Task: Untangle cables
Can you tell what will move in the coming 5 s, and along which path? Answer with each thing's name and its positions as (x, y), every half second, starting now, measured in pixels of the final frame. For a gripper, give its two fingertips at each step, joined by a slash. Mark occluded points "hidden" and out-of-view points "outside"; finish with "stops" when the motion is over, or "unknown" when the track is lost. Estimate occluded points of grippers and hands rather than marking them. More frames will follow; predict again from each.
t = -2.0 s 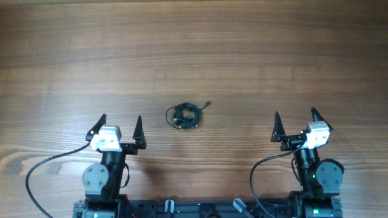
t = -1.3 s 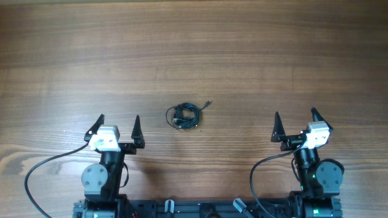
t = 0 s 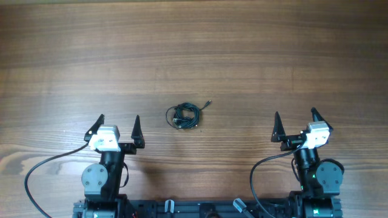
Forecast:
black cable bundle: (186, 115) (186, 115) (186, 115) (186, 115) (186, 115) (186, 115) (186, 115) (187, 113) (188, 102) (181, 90) (175, 93)
robot's left gripper: (104, 114)/(137, 116) (100, 113)/(133, 113) (80, 107)/(120, 107) (82, 77)/(123, 79) (132, 73)/(165, 77) (159, 88)/(187, 92) (188, 102)/(199, 115) (191, 100)/(195, 109) (183, 89)/(183, 89) (193, 93)/(198, 91) (160, 95)/(175, 79)

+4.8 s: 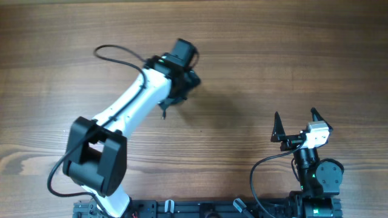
black cable bundle: (175, 93) (174, 93) (177, 94) (179, 92) (178, 89) (187, 104) (196, 113) (193, 107) (189, 101) (186, 98) (189, 107)
robot's left gripper: (166, 99)/(190, 82) (159, 104)/(170, 92) (163, 106)/(172, 97) (169, 94)/(169, 93) (159, 93)/(160, 94) (173, 100)/(173, 100) (186, 106)/(186, 106) (160, 97)/(161, 97) (158, 104)/(158, 104) (180, 105)/(180, 104) (164, 113)/(165, 112)
robot's right gripper: (277, 113)/(311, 109) (277, 113)/(311, 109) (277, 113)/(311, 109) (277, 113)/(311, 109) (275, 112)/(303, 110) (268, 115)/(278, 115) (242, 97)/(250, 92) (207, 112)/(213, 111) (198, 104)/(203, 102) (197, 99)/(198, 99) (227, 83)/(229, 87)

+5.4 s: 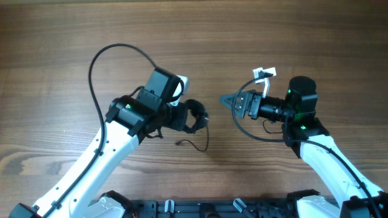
black cable bundle: (195, 117) (207, 111) (209, 100) (198, 99) (186, 107) (193, 119) (198, 108) (201, 101) stops
robot's left gripper: (179, 113)/(180, 114) (198, 108)/(200, 109) (178, 104)/(203, 99) (199, 105)/(200, 104) (184, 113)/(186, 114) (183, 112)/(184, 113) (162, 103)/(192, 99) (164, 126)/(186, 109) (156, 124)/(173, 105) (163, 108)/(176, 105) (184, 103)/(195, 103)
robot's right gripper: (220, 98)/(228, 97) (210, 112)/(211, 111) (214, 96)/(214, 96) (210, 94)/(214, 97) (206, 107)/(214, 103) (202, 114)/(203, 113) (205, 104)/(206, 104) (205, 99)/(205, 99) stops

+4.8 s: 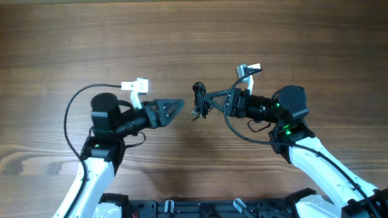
black cable bundle: (200, 100) (201, 101) (204, 104) (191, 105) (184, 110) (192, 110) (193, 107) (194, 115) stops
robot's left gripper: (171, 103)/(183, 103) (193, 101)/(202, 98) (204, 101)/(204, 101) (173, 95)/(173, 95) (178, 112)/(179, 112) (184, 113)/(184, 113) (174, 122)/(191, 115) (161, 121)/(177, 120) (181, 116)/(195, 116) (176, 115)/(188, 112) (184, 113)/(185, 113)
robot's right gripper: (205, 97)/(205, 97) (204, 100)/(204, 100) (204, 101)/(204, 101) (203, 102)/(213, 101) (187, 115)/(207, 99) (195, 116)/(202, 110) (200, 108)/(201, 108) (206, 116)/(206, 116) (204, 110)/(204, 109) (204, 115)/(204, 115) (204, 116)/(204, 115)

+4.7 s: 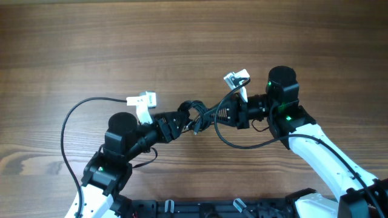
black cable bundle: (194, 116) (192, 115) (190, 114) (166, 102) (159, 97) (163, 97) (171, 96) (177, 99) (182, 105) (192, 114) (190, 108)
robot's left gripper: (176, 113)/(188, 112) (179, 115)/(191, 116) (183, 114)/(183, 114) (161, 109)/(161, 109) (161, 109)/(161, 108) (161, 109)/(161, 108) (167, 103)/(167, 103) (176, 110)/(176, 110) (177, 110)/(177, 110) (185, 118)/(185, 118) (187, 112)/(187, 112)
robot's right gripper: (204, 116)/(204, 116) (204, 117)/(204, 116) (202, 110)/(206, 105) (182, 121)/(191, 118) (165, 130)/(177, 122) (181, 122)/(181, 122) (183, 121)/(183, 121) (181, 124)/(183, 122) (221, 102)/(236, 92) (207, 115)/(211, 104) (199, 115)/(205, 104)

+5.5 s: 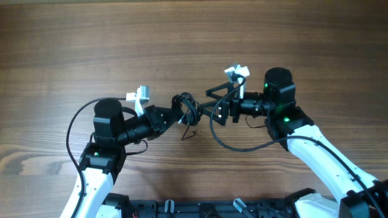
black cable bundle: (187, 110) (187, 110) (186, 112) (187, 113) (175, 106) (169, 101) (174, 100) (174, 100) (176, 101) (181, 102) (186, 101)
robot's left gripper: (182, 113)/(182, 113) (181, 114)/(182, 114) (183, 113)/(183, 113) (187, 116)/(187, 115) (180, 113)/(180, 113) (162, 108)/(162, 108) (172, 108)/(172, 108) (172, 108)/(172, 108) (175, 110)/(175, 110) (177, 113)/(177, 113) (187, 110)/(187, 110)
robot's right gripper: (199, 108)/(207, 94) (195, 103)/(205, 92) (190, 111)/(198, 97) (182, 112)/(189, 102) (214, 91)/(220, 90) (187, 114)/(192, 110) (185, 110)/(189, 109) (184, 114)/(188, 113) (184, 115)/(189, 116) (183, 112)/(183, 112) (191, 105)/(191, 105)

